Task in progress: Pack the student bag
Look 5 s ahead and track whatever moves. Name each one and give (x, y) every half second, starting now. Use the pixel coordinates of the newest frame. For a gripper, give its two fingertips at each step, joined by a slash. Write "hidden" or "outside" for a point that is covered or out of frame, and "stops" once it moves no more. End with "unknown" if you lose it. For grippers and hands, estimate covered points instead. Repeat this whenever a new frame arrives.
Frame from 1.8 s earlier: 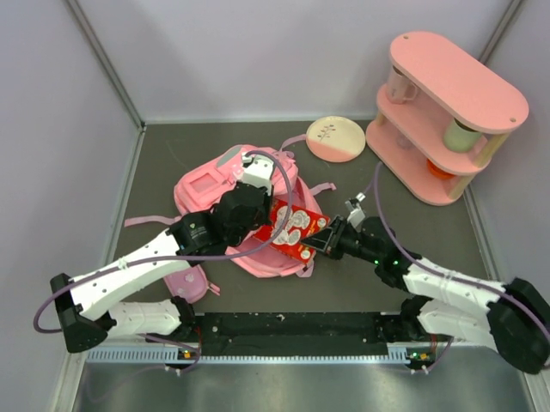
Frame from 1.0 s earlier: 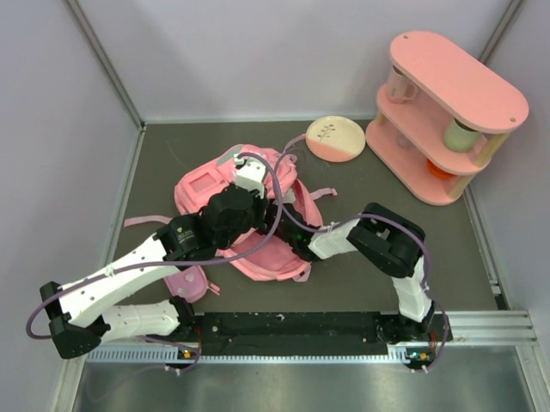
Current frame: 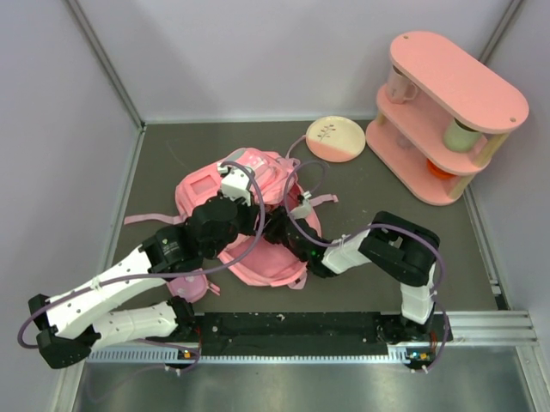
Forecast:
robot's left gripper: (258, 205)/(258, 205) (259, 206)/(259, 206) (258, 210)/(258, 210) (259, 211)/(259, 211) (258, 212)/(258, 212) (257, 213)/(257, 213) (253, 219)/(268, 224) (228, 222)/(256, 224) (208, 241)/(238, 237) (214, 241)/(244, 239) (213, 241)/(242, 238)
robot's right gripper: (248, 219)/(253, 222) (250, 217)/(252, 219) (238, 215)/(248, 222) (248, 227)/(261, 233) (242, 225)/(247, 226) (239, 231)/(252, 234) (283, 239)/(295, 239) (321, 239)/(340, 242) (290, 261)/(312, 263) (286, 260)/(298, 264) (322, 228)/(323, 228)

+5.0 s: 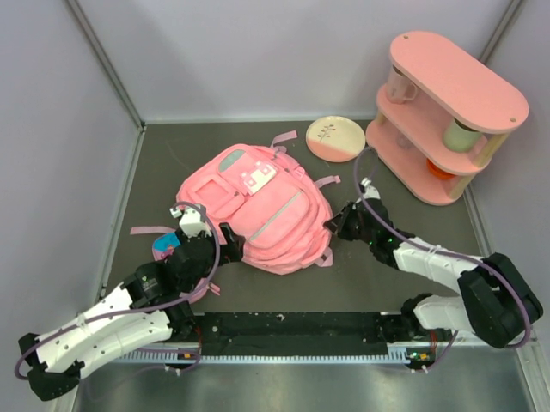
pink backpack: (257, 208) (267, 207) (268, 206) (269, 205) (270, 204) (270, 203) (272, 201) (279, 190) stops
robot's left gripper: (213, 241)/(242, 238) (215, 245)/(243, 238) (228, 238)/(250, 232) (241, 231)/(244, 230) (242, 231)/(246, 230) (242, 230)/(245, 229) (246, 229)/(249, 228) (248, 235)/(262, 231) (252, 233)/(269, 229) stops
robot's right gripper: (327, 224)/(328, 224) (334, 210)/(347, 213) (302, 262)/(311, 261) (268, 264)/(275, 264) (255, 261)/(264, 260) (253, 256)/(265, 253) (259, 248)/(272, 246) (283, 232)/(297, 231) (288, 235)/(299, 235) (292, 239)/(298, 238) (290, 242)/(298, 241)

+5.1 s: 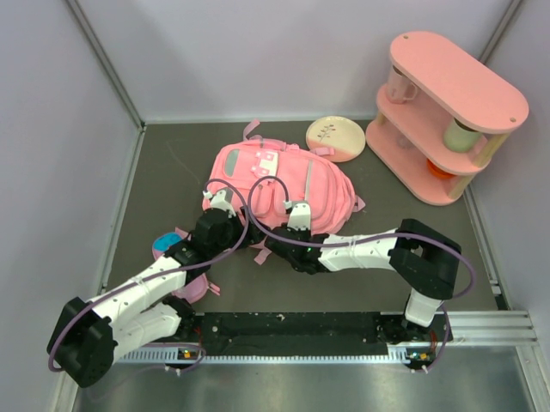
robot's right gripper: (290, 242)/(297, 242) (291, 245)/(297, 244) (293, 247)/(296, 247) (294, 250)/(294, 250) (293, 255)/(296, 255) (288, 253)/(296, 252) (285, 251)/(300, 249) (295, 253)/(310, 248) (295, 248)/(303, 244) (296, 247)/(298, 246) (314, 245)/(316, 245)

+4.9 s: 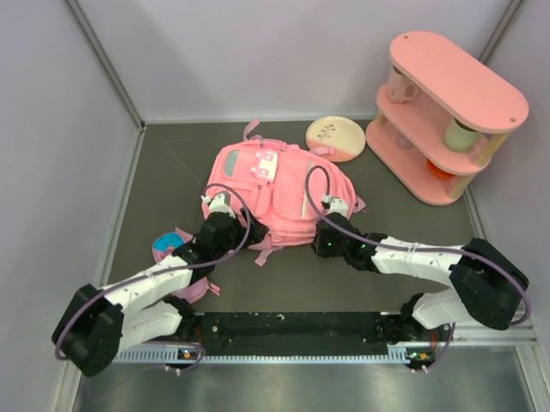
pink backpack: (279, 193) (277, 194) (277, 195) (275, 195) (274, 196) (275, 197) (271, 199) (256, 204) (266, 206) (278, 206) (278, 207)
robot's left gripper: (247, 234)/(266, 228) (238, 230)/(253, 222) (228, 231)/(246, 222) (253, 256)/(269, 246) (282, 250)/(297, 235) (296, 239)/(302, 230) (289, 237)/(289, 237) (258, 244)/(258, 244) (270, 247)/(270, 247) (263, 245)/(264, 245) (233, 244)/(256, 238)
robot's right gripper: (313, 245)/(315, 245) (327, 236)/(329, 236) (325, 249)/(325, 249) (324, 250)/(324, 250) (326, 250)/(326, 250) (326, 250)/(326, 250) (325, 252)/(326, 252) (322, 251)/(322, 251) (329, 264)/(329, 263) (310, 288)/(311, 288) (293, 281)/(294, 281)

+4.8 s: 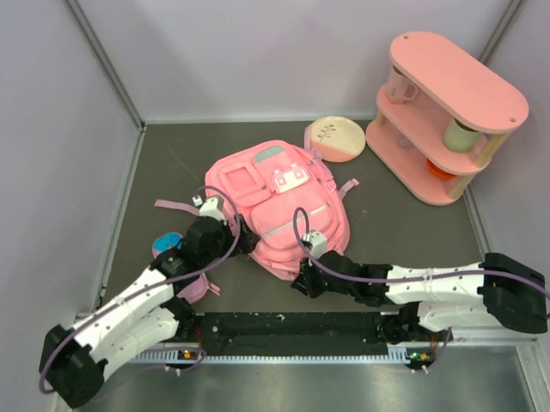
robot's left gripper: (233, 241)/(258, 237) (250, 269)/(270, 262) (268, 259)/(279, 255) (273, 256)/(275, 255) (274, 256)/(275, 256) (275, 256)/(276, 256) (275, 256)/(276, 255) (271, 254)/(272, 254) (262, 259)/(263, 258) (259, 262)/(260, 261) (258, 261)/(259, 260)
robot's right gripper: (292, 284)/(292, 283) (296, 280)/(297, 280) (299, 285)/(300, 284) (298, 285)/(300, 283) (293, 282)/(301, 278) (289, 278)/(297, 276) (295, 271)/(295, 271) (305, 273)/(306, 273) (308, 276)/(308, 276) (308, 280)/(315, 277) (311, 275)/(322, 266)

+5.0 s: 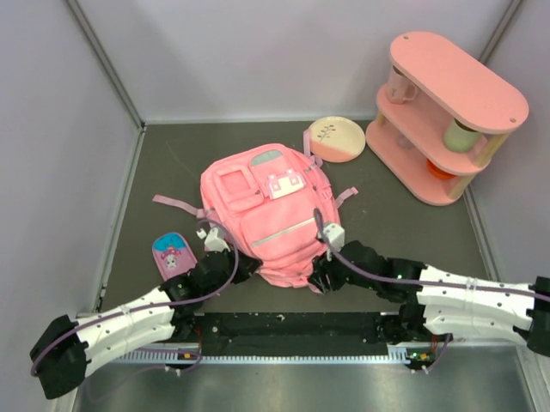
robot's left gripper: (258, 261)/(259, 260) (258, 261)/(259, 260) (258, 260)/(259, 260) (257, 260)/(258, 259) (257, 260)/(258, 259) (257, 260)/(258, 259) (257, 260)/(258, 260) (257, 260)/(258, 260) (244, 256)/(245, 256) (235, 261)/(251, 252) (253, 270)/(262, 261)
robot's right gripper: (308, 278)/(319, 268) (303, 279)/(311, 268) (304, 281)/(309, 273) (304, 276)/(305, 275) (303, 271)/(304, 271) (302, 279)/(304, 278) (301, 279)/(303, 277) (302, 276)/(302, 276) (302, 277)/(303, 277) (296, 281)/(297, 281) (294, 281)/(294, 281)

